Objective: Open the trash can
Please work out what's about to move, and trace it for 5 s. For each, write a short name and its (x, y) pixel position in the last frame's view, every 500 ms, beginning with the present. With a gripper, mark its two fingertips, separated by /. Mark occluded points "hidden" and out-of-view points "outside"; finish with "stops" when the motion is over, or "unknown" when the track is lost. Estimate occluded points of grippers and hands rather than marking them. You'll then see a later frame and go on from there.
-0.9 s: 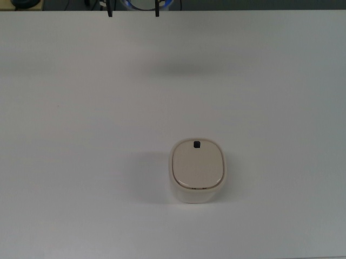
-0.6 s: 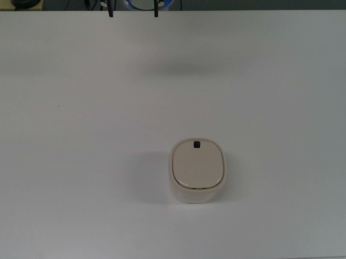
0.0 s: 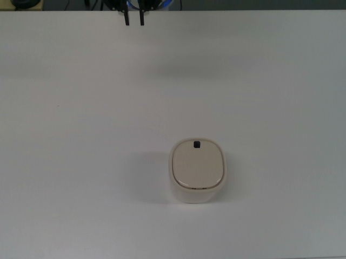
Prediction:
gripper: (129, 24)/(143, 24) (137, 24)/(137, 24) (150, 61)/(150, 61) (175, 111)/(175, 111) (192, 137)/(192, 137) (202, 149)/(202, 149) (203, 149)/(203, 149) (210, 145)/(210, 145) (195, 116)/(196, 116) (160, 60)/(160, 60) (147, 59)/(148, 59)

